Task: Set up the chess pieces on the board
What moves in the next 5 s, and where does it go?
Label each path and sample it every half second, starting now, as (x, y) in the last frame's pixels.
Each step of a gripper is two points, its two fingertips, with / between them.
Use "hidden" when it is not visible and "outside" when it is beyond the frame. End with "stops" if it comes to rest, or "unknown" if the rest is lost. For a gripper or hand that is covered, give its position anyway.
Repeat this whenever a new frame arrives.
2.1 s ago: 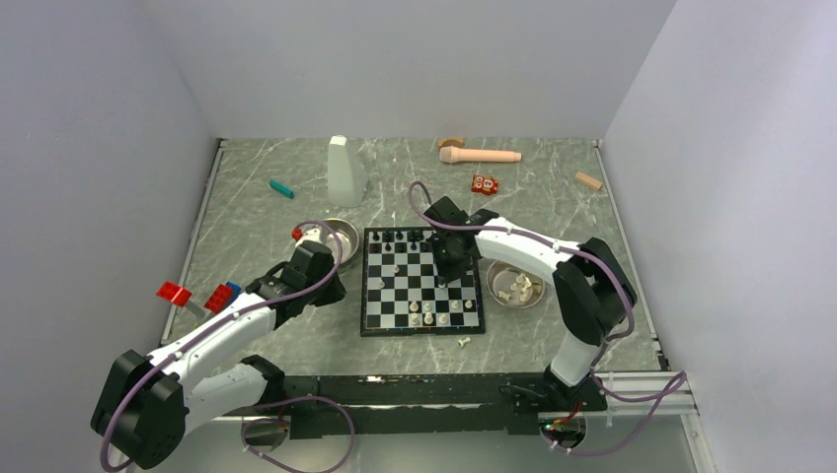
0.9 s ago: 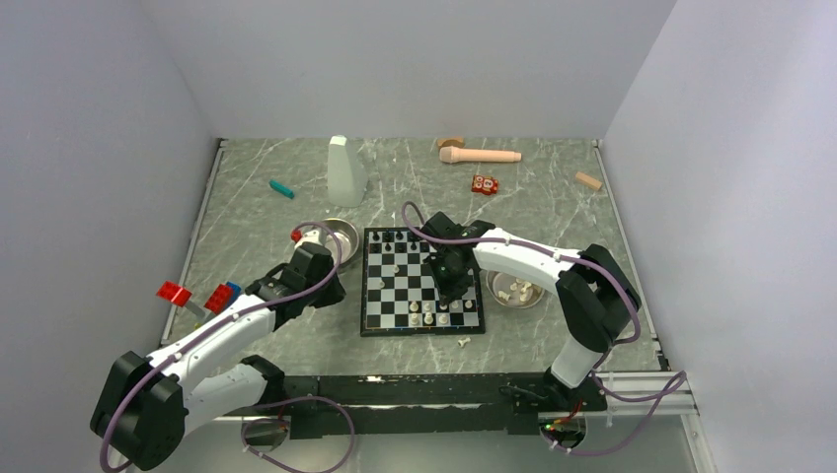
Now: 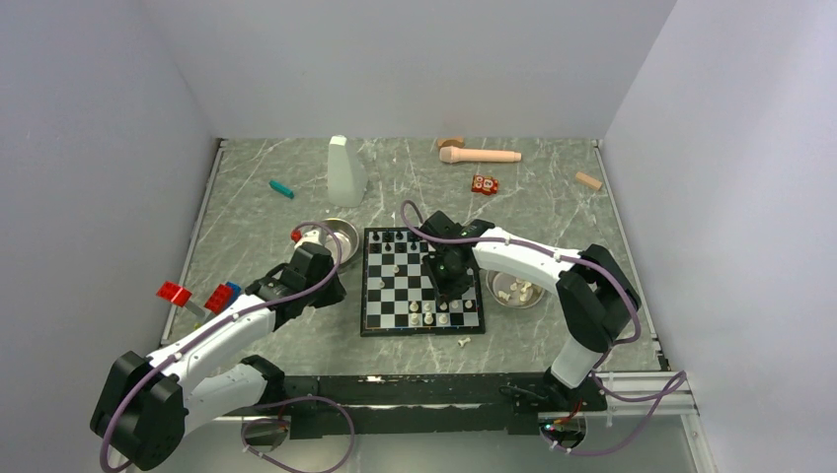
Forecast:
tall white chess piece: (413, 306) (413, 306) (413, 306) (413, 306) (413, 306) (410, 307) (405, 308) (402, 315) stops
robot's right gripper: (439, 303)/(447, 300) (425, 278)/(435, 275) (411, 291)/(424, 287) (409, 301)/(421, 297) (411, 305)/(418, 303) (412, 306)/(416, 304) (404, 307)/(407, 306) (399, 315)/(403, 313) (398, 318)/(401, 316) (400, 320)/(404, 318) (392, 317)/(401, 311)

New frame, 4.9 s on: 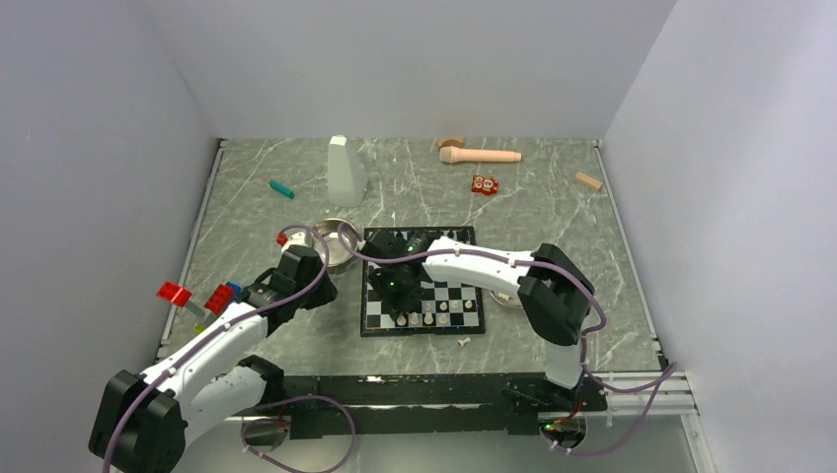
white pawn: hidden hidden (396, 269) (396, 269) (396, 269) (398, 271) (409, 283) (415, 298) (415, 303) stops
robot's right gripper: (393, 318)/(402, 312) (396, 286)/(409, 281) (388, 270)/(401, 266) (389, 266)/(400, 263) (393, 268)/(400, 266) (396, 268)/(398, 267) (407, 280)/(410, 279) (417, 300)/(419, 299) stops

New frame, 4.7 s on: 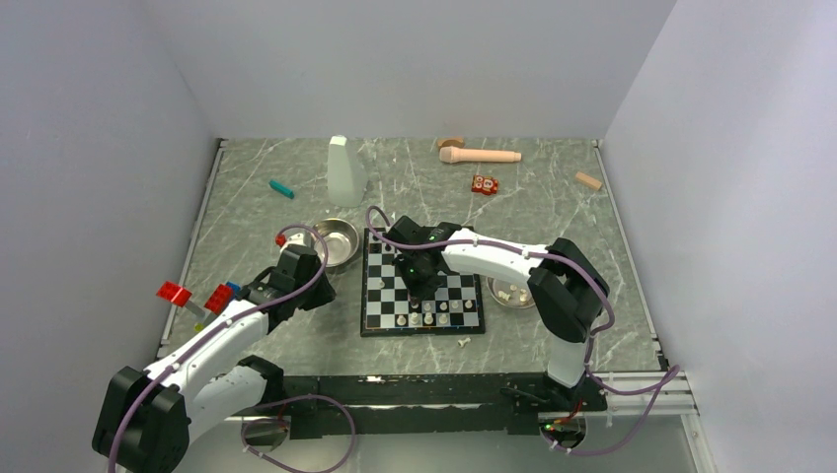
white pawn: (382, 284) (382, 284) (382, 284) (382, 284) (382, 284) (382, 284) (382, 284) (386, 289) (397, 299) (401, 304) (402, 306)
robot's right gripper: (413, 302)/(416, 301) (412, 304)/(415, 302) (411, 305)/(418, 302) (394, 285)/(405, 280) (378, 280)/(389, 275) (378, 285)/(386, 281) (378, 284)/(383, 282) (382, 287)/(384, 286) (398, 299)/(400, 298) (402, 303)/(404, 302) (401, 306)/(404, 305)

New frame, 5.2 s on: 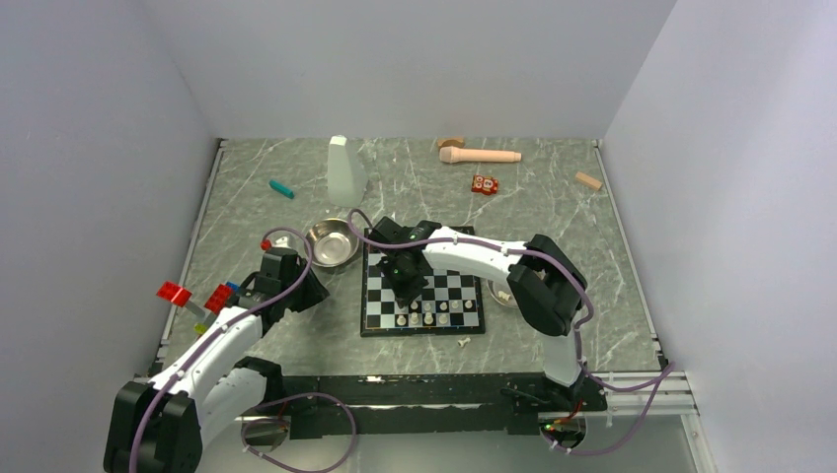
robot's left gripper: (320, 296)/(327, 292) (320, 296)/(327, 292) (320, 296)/(327, 292) (321, 292)/(328, 289) (325, 291)/(332, 288) (325, 292)/(332, 289) (327, 283)/(334, 280) (328, 282)/(334, 279) (327, 278)/(334, 276) (355, 260)/(362, 260) (358, 261)/(364, 260)
robot's right gripper: (400, 306)/(403, 304) (398, 305)/(402, 303) (396, 292)/(405, 288) (456, 292)/(468, 292) (471, 325)/(480, 327) (460, 333)/(471, 335) (460, 339)/(471, 341) (463, 344)/(470, 345) (462, 342)/(467, 342) (455, 323)/(460, 322) (461, 320)/(466, 319)

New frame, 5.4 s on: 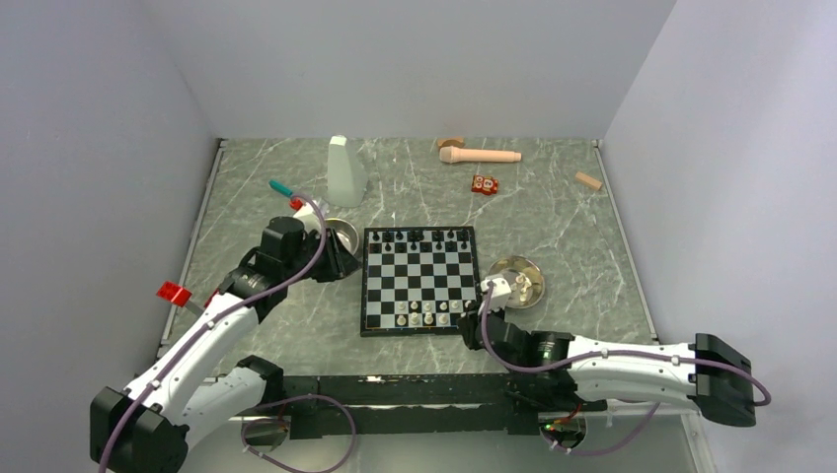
robot's right gripper: (458, 319)/(463, 317) (457, 318)/(462, 317) (463, 315)/(468, 314) (461, 317)/(466, 316) (458, 319)/(467, 318) (456, 317)/(477, 314) (469, 302)/(494, 304) (465, 308)/(484, 310) (455, 314)/(470, 316) (463, 296)/(478, 301) (461, 309)/(475, 313)

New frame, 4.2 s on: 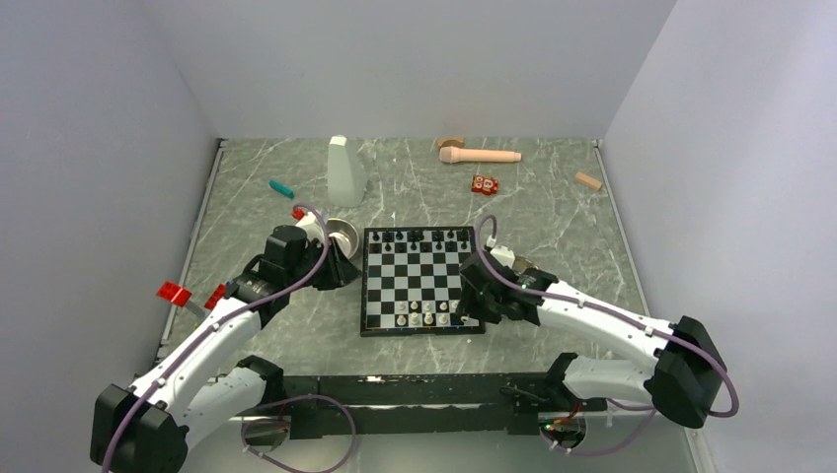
white chess piece: (464, 318) (465, 317) (466, 316) (466, 317) (467, 317) (465, 317) (450, 309) (434, 302) (413, 304) stops
robot's left gripper: (355, 273)/(361, 272) (354, 274)/(360, 274) (354, 274)/(360, 274) (354, 274)/(360, 274) (354, 275)/(360, 274) (354, 275)/(359, 274) (354, 275)/(360, 275) (361, 255)/(366, 255) (390, 268)/(395, 269) (406, 288)/(412, 290) (407, 287)/(412, 289)
robot's right gripper: (458, 309)/(474, 313) (463, 303)/(477, 307) (462, 313)/(475, 317) (460, 318)/(474, 321) (460, 319)/(472, 321) (461, 316)/(470, 318) (464, 318)/(470, 319) (439, 299)/(445, 297) (409, 311)/(413, 305) (404, 302)/(407, 296) (405, 301)/(409, 295)

